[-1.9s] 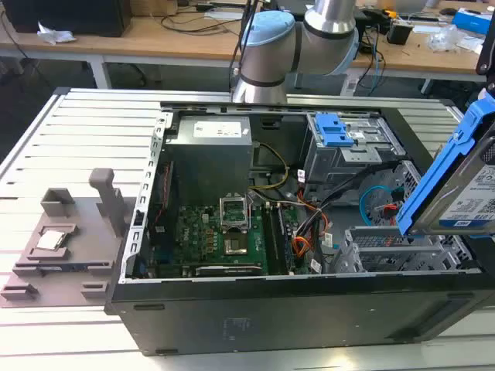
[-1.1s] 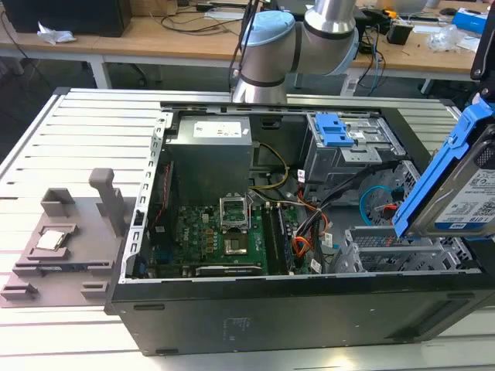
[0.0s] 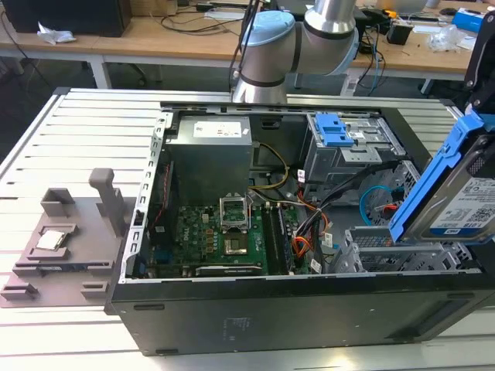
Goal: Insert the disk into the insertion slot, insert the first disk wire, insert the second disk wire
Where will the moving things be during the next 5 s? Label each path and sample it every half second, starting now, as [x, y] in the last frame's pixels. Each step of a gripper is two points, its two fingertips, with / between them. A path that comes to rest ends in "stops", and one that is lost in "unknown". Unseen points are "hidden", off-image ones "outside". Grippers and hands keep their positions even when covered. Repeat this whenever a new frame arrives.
hard disk in blue caddy: [473, 179] [471, 183] [469, 185] [468, 187] [467, 190] [466, 192] [464, 194] [461, 194] [455, 193] [449, 193] [443, 192]
gripper: [460, 149]/[477, 170] [457, 153]/[473, 174] [455, 156]/[471, 177] [454, 157]/[469, 179] [452, 159]/[468, 180] [451, 161]/[466, 183] [449, 164]/[464, 185] [447, 166]/[462, 187] [443, 168]/[457, 189] [433, 165]/[446, 186] [426, 162]/[439, 182]

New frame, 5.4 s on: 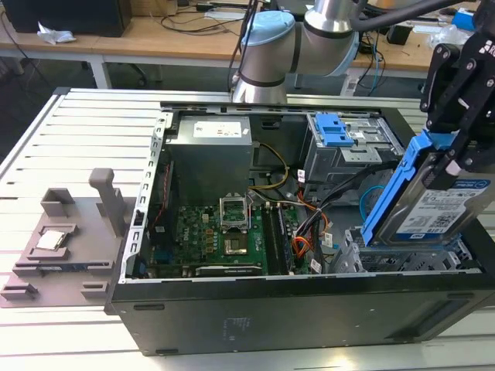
hard disk in blue caddy: [438, 191] [430, 189] [423, 188] [421, 192] [419, 197] [416, 202] [412, 209] [410, 213] [401, 229] [383, 261] [379, 267]
gripper: [418, 162]/[430, 182] [410, 159]/[421, 177] [404, 161]/[414, 180] [402, 166]/[412, 184] [400, 169]/[410, 188] [396, 175]/[406, 194] [392, 182]/[402, 200] [389, 188]/[397, 207] [388, 189]/[397, 207] [387, 186]/[398, 210] [390, 195]/[393, 202]

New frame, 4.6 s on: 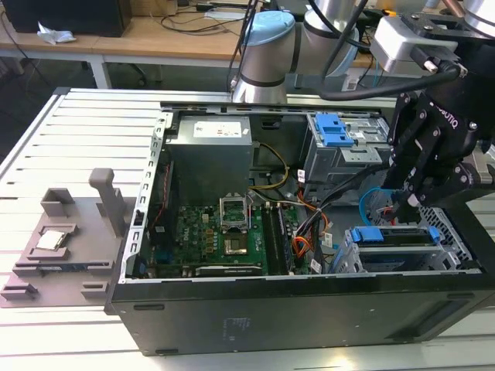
gripper: [387, 186]/[398, 210] [392, 198]/[392, 199] [392, 198]/[392, 199] [397, 198]/[397, 199] [407, 200]/[407, 201] [406, 203]/[406, 204] [406, 203]/[406, 204] [406, 203]/[406, 204] [406, 203]/[406, 204] [408, 200]/[408, 201] [404, 193]/[412, 208]

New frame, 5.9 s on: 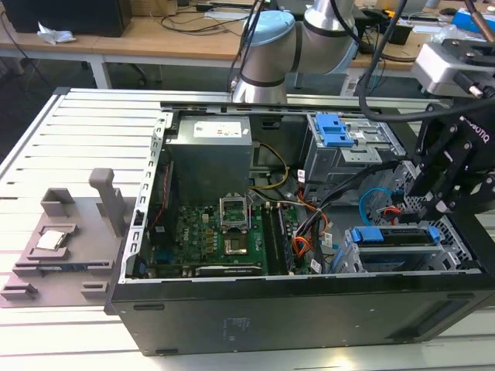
gripper: [414, 192]/[426, 214] [409, 200]/[420, 221] [405, 206]/[415, 227] [403, 208]/[413, 229] [404, 211]/[411, 227] [406, 217]/[408, 221] [408, 218]/[410, 222] [410, 220]/[412, 224] stops

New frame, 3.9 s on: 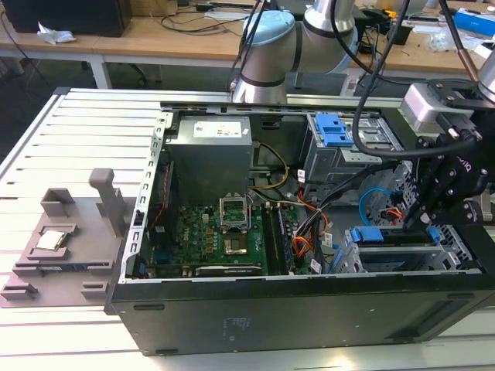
gripper: [409, 220]/[411, 224] [410, 222]/[412, 226] [409, 223]/[411, 227] [409, 224]/[410, 228] [408, 223]/[411, 230] [408, 221]/[413, 230] [415, 211]/[420, 220] [418, 205]/[423, 214] [420, 206]/[420, 206] stops

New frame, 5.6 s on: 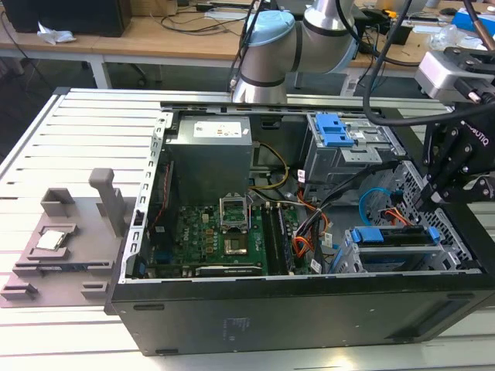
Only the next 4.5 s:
gripper: [421, 205]/[421, 205] [417, 199]/[424, 212] [416, 197]/[423, 210] [417, 192]/[424, 205] [407, 183]/[414, 196] [398, 182]/[404, 195] [391, 185]/[399, 197] [388, 188]/[395, 200] [390, 192]/[393, 196] [390, 192]/[393, 196]

